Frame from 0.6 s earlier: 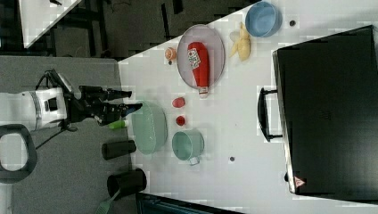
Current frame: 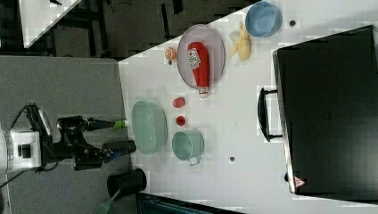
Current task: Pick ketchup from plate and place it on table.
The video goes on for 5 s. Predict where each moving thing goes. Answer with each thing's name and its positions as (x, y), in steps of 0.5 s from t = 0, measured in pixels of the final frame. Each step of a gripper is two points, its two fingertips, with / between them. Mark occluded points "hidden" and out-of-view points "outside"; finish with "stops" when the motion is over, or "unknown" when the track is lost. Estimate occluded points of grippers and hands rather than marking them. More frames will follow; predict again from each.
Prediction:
red ketchup bottle: (199, 66) (199, 66) (199, 66) (199, 66) (197, 65) (196, 64) (195, 62) (191, 60) (161, 62) (151, 70) (175, 88)
black robot gripper: (120, 153)/(115, 124) (155, 126)/(143, 109) (183, 102)/(171, 95) (201, 85)/(192, 82) (208, 76)/(197, 75) (210, 70)/(199, 70) (209, 68)/(198, 68) (205, 67)/(194, 67) (176, 72)/(163, 73) (166, 82)/(152, 82) (188, 100)/(175, 99)

